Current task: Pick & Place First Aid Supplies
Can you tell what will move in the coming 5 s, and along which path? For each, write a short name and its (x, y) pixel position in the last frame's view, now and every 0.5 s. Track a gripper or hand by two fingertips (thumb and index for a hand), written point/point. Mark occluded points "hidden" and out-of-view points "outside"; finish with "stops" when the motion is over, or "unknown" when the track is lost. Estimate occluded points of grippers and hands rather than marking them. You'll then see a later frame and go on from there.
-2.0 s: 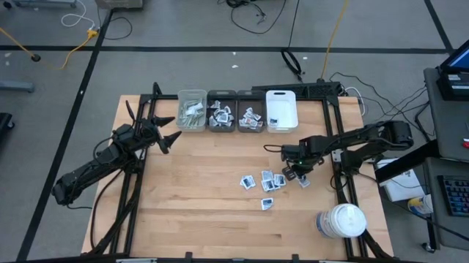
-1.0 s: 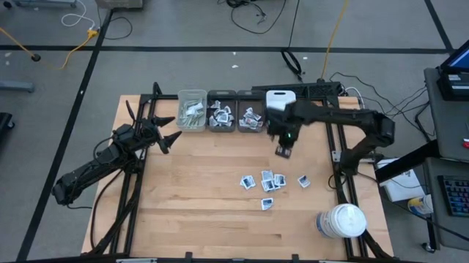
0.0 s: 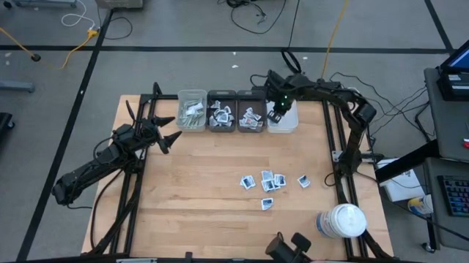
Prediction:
robot's right gripper: (277, 110)/(278, 110) (278, 114)/(281, 110) (280, 115)/(286, 107) (287, 129)/(295, 123) (296, 160)/(304, 155) (301, 183)/(309, 177) (295, 185)/(301, 180) (299, 182)/(299, 182) (301, 170)/(301, 169) (299, 151)/(299, 151) (287, 118)/(287, 118)

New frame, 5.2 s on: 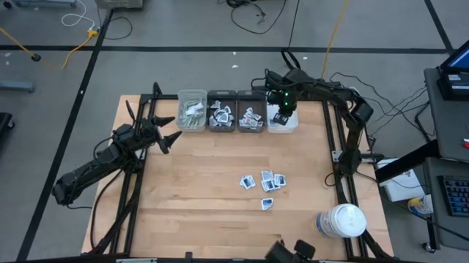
blue and white packet: (267, 204) (267, 204) (267, 204) (267, 204) (267, 204) hidden hidden hidden hidden (275, 178) hidden
robot's right gripper: (285, 115)/(285, 115) (278, 116)/(278, 115) (277, 120)/(282, 112) (277, 118)/(286, 112) (267, 153)/(277, 148) (270, 195)/(280, 190) (262, 205)/(272, 199) (264, 206)/(272, 202) (269, 206)/(269, 206) (277, 191)/(277, 191) (284, 163)/(284, 162)

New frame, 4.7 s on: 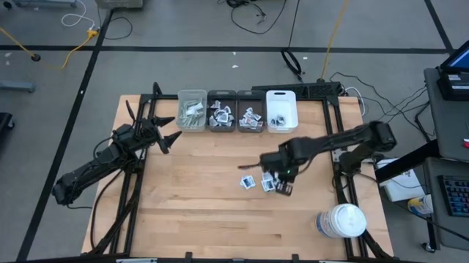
blue and white packet: (275, 178) hidden hidden hidden (276, 117) stops
robot's right gripper: (283, 179)/(283, 179) (283, 148)/(283, 148) (282, 120)/(282, 120) (282, 109)/(282, 109) (278, 113)/(280, 112) (275, 112)/(281, 106) (276, 112)/(283, 107) (274, 131)/(280, 125) (278, 163)/(284, 156) (280, 177)/(286, 171) (276, 178)/(282, 173)

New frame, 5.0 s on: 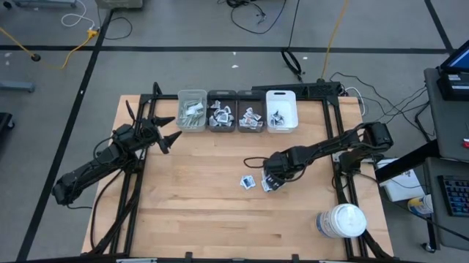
blue and white packet: hidden hidden (276, 177) (271, 171) hidden hidden hidden (278, 116) stops
human hand: outside outside outside outside outside outside (300, 248)/(316, 259) (302, 250)/(316, 257) (303, 259)/(316, 259) outside outside
robot's right gripper: (276, 178)/(282, 173) (280, 177)/(282, 175) (281, 174)/(281, 174) (276, 164)/(276, 164) (277, 137)/(277, 137) (282, 107)/(282, 107) (277, 111)/(277, 110) (276, 113)/(281, 107) (277, 113)/(286, 107) (273, 125)/(284, 121) (267, 156)/(277, 151)

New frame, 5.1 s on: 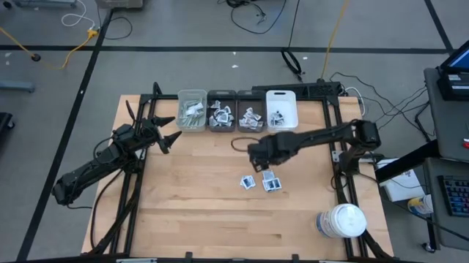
blue and white packet: (268, 175) hidden hidden hidden hidden hidden hidden hidden hidden hidden (276, 113)
robot's right gripper: (265, 161)/(276, 156) (262, 177)/(272, 174) (263, 175)/(270, 173) (266, 175)/(267, 174) (272, 168)/(272, 168) (283, 160)/(283, 159) (282, 119)/(282, 119) (282, 99)/(282, 99) (277, 108)/(278, 107) (276, 111)/(283, 105) (284, 128)/(286, 120)

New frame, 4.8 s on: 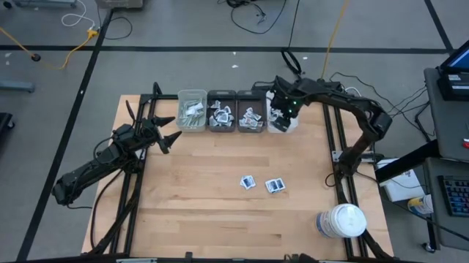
robot's right gripper: (280, 122)/(284, 115) (279, 135)/(282, 126) (274, 165)/(276, 156) (270, 184)/(268, 174) (268, 185)/(265, 175) (263, 183)/(261, 174) (263, 183)/(261, 174) (259, 180)/(258, 177) (257, 178)/(257, 178) (259, 183)/(257, 175) (260, 180)/(258, 172)

